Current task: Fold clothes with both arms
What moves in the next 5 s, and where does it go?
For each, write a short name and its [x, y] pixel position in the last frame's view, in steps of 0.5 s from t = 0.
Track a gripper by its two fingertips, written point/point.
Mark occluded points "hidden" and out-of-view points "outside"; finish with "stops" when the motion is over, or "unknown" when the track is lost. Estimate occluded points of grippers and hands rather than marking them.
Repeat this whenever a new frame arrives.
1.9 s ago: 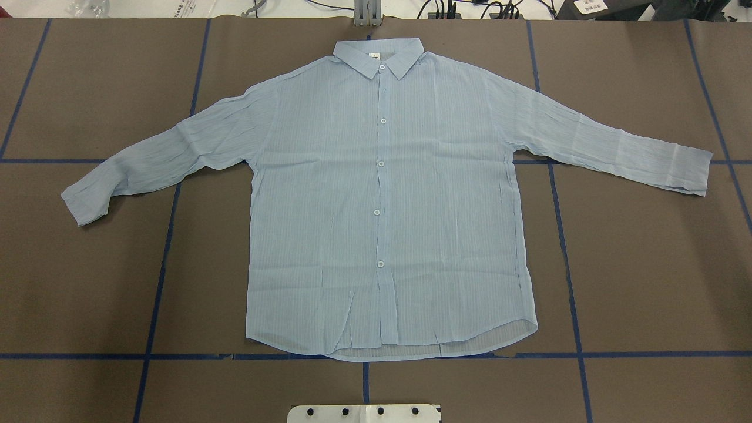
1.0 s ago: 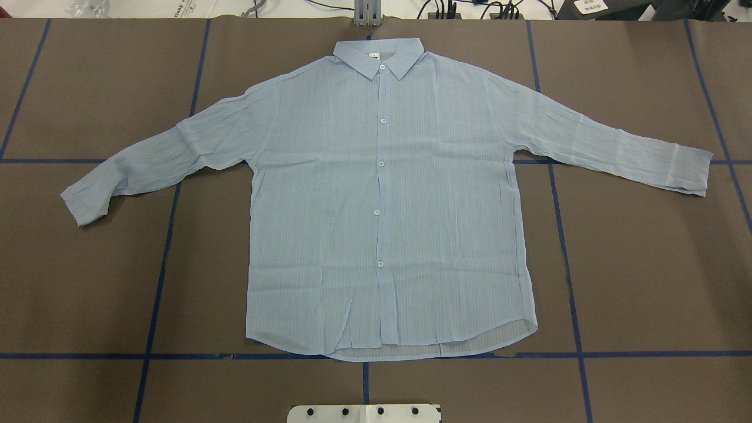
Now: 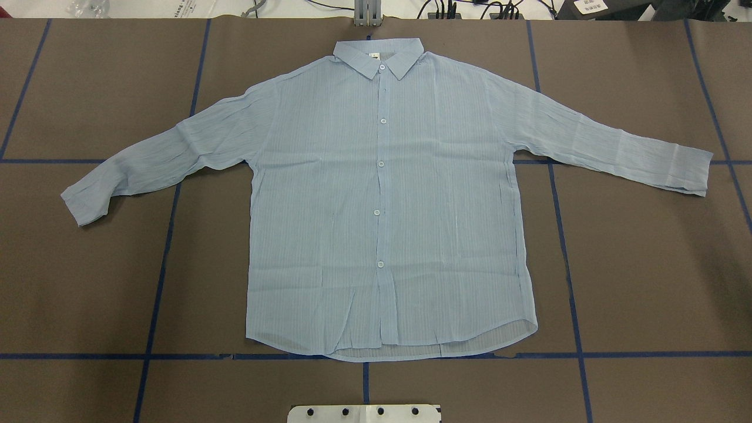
robot's right gripper: outside [720, 165]/outside [706, 158]/[743, 163] [702, 159]/[736, 157] [700, 159]/[727, 157] [698, 159]/[719, 157] [698, 158]/[714, 157] [702, 156]/[711, 155] [705, 152]/[705, 152] [671, 138]/[671, 138] [558, 124]/[558, 124]

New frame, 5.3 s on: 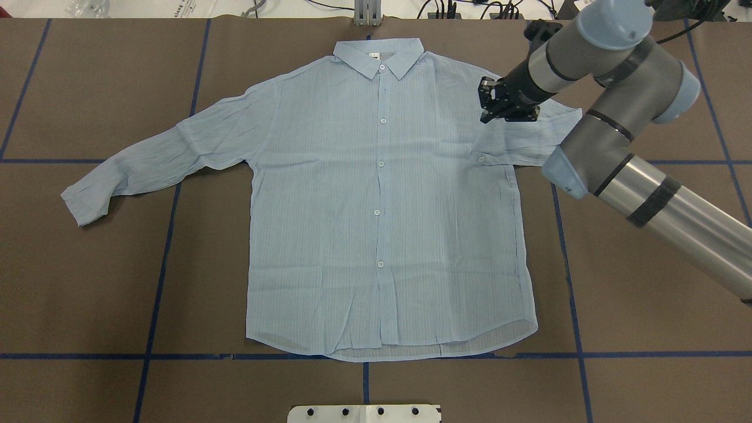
robot's left gripper: outside outside outside outside outside outside outside outside/[32, 177] [28, 182]/[61, 177] [38, 187]/[68, 183] [48, 191]/[76, 187]
robot's right gripper: [480, 118]/[480, 118] [378, 100]/[378, 100] [336, 104]/[336, 104] [319, 106]/[319, 106] [300, 112]/[306, 117] [264, 106]/[297, 133] [298, 112]/[333, 143] [382, 124]/[416, 153] [450, 123]/[486, 150] [458, 125]/[493, 152] [461, 127]/[496, 153]

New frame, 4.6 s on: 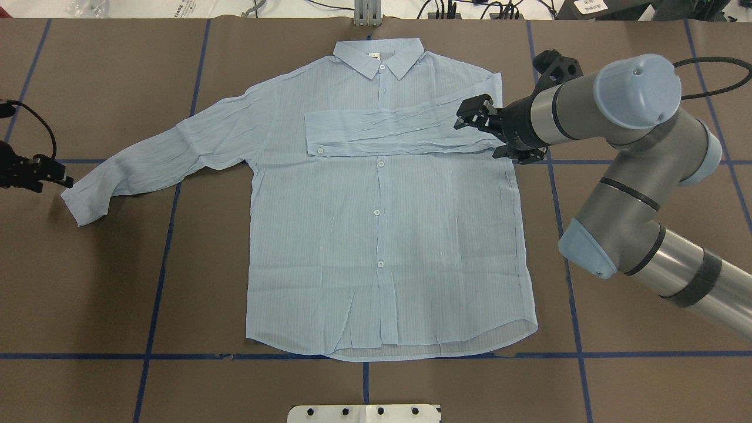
light blue shirt: [364, 202] [364, 202] [364, 202] [364, 202] [364, 202] [365, 202] [368, 201] [373, 202] [381, 204] stops
robot's left gripper: [42, 189]/[71, 185] [49, 191]/[77, 188] [50, 193]/[78, 189] [53, 196]/[80, 193] [55, 197]/[79, 194] [73, 194]/[74, 194] [107, 173]/[107, 173] [222, 139]/[222, 139] [354, 111]/[354, 111] [411, 103]/[411, 103] [426, 102]/[426, 102]
robot's right gripper: [458, 125]/[494, 152] [461, 127]/[496, 153] [462, 127]/[497, 154] [462, 128]/[497, 154] [462, 128]/[497, 154] [463, 128]/[499, 154] [480, 126]/[515, 153] [550, 130]/[588, 150] [587, 137]/[626, 153] stops

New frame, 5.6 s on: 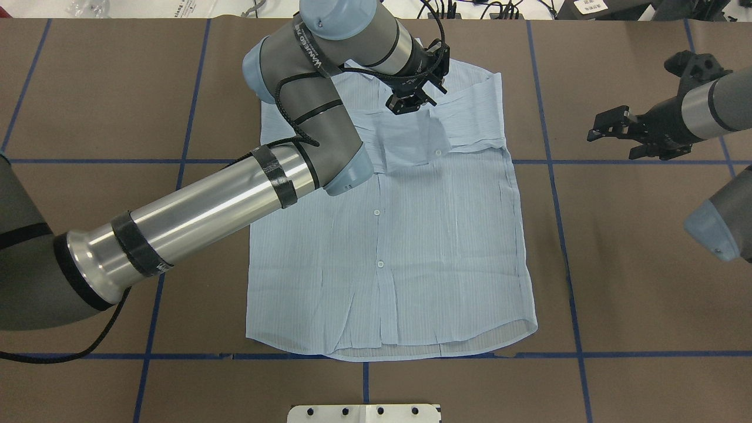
robot's left gripper: [436, 99]/[439, 95] [440, 105]/[471, 66] [400, 125]/[431, 86] [353, 141]/[385, 105] [351, 142]/[382, 107] [350, 141]/[381, 106] [345, 144]/[375, 109] [326, 255]/[359, 228] [275, 346]/[313, 328] [239, 354]/[276, 339] [237, 349]/[270, 337]
robot's right gripper: [590, 137]/[628, 153] [573, 151]/[611, 168] [518, 222]/[556, 243] [515, 293]/[553, 315] [517, 308]/[552, 326] [518, 312]/[549, 327] [532, 320]/[532, 320] stops

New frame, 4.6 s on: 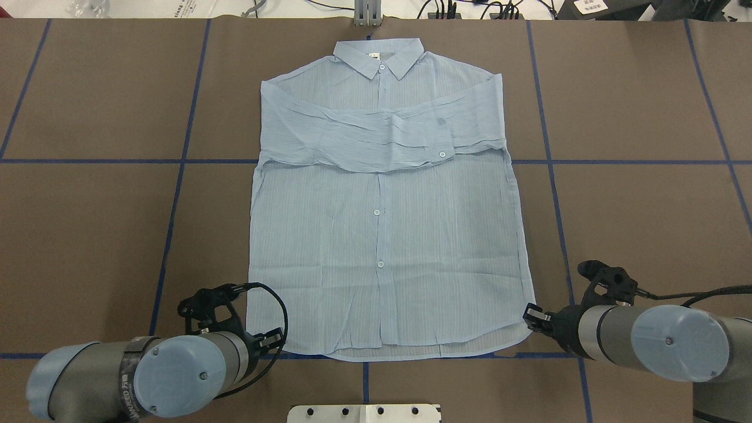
light blue shirt: [387, 207] [387, 207] [387, 207] [387, 207] [387, 208] [385, 239] [387, 240] [386, 212] [384, 179] [381, 172] [381, 164]
robot's left gripper: [238, 353]/[274, 339] [237, 349]/[269, 337] [241, 345]/[265, 336] [255, 324]/[255, 324] [256, 313]/[257, 313] [242, 351]/[242, 351] [247, 338]/[247, 338] [238, 242]/[239, 242] [225, 185]/[225, 185] [240, 147]/[241, 146] [242, 117]/[243, 117]
robot's right gripper: [532, 323]/[532, 323] [532, 323]/[532, 323] [532, 323]/[532, 323] [532, 323]/[532, 323] [528, 327]/[528, 327] [516, 375]/[516, 376] [530, 356]/[531, 357] [549, 276]/[550, 276] [554, 232]/[554, 233] [513, 182]/[513, 182] [519, 143]/[519, 143]

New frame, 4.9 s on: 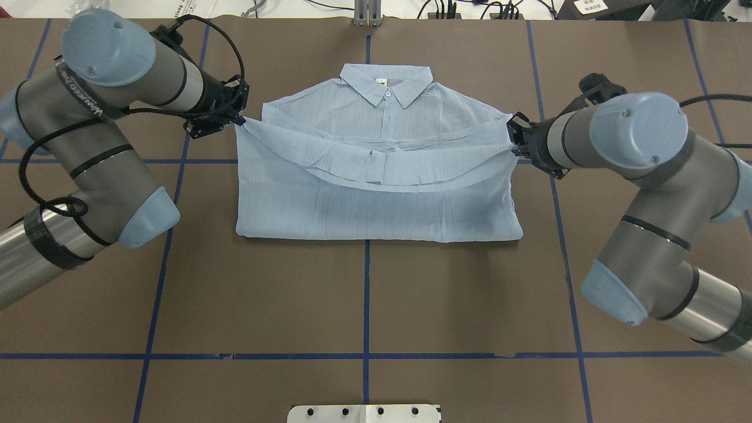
robot's left gripper: [241, 121]/[241, 121] [250, 104]/[250, 104] [260, 98]/[260, 97] [262, 93]/[263, 93] [262, 96]/[263, 95] [256, 96]/[262, 91] [250, 97]/[255, 92] stops
robot's right gripper: [517, 151]/[517, 151] [522, 118]/[522, 118] [519, 111]/[519, 111] [513, 108]/[514, 108] [510, 108]/[511, 110] [496, 90]/[521, 114] [508, 135]/[537, 164] [503, 184]/[532, 214] [499, 199]/[526, 227] [501, 209]/[517, 225] [511, 232]/[511, 232]

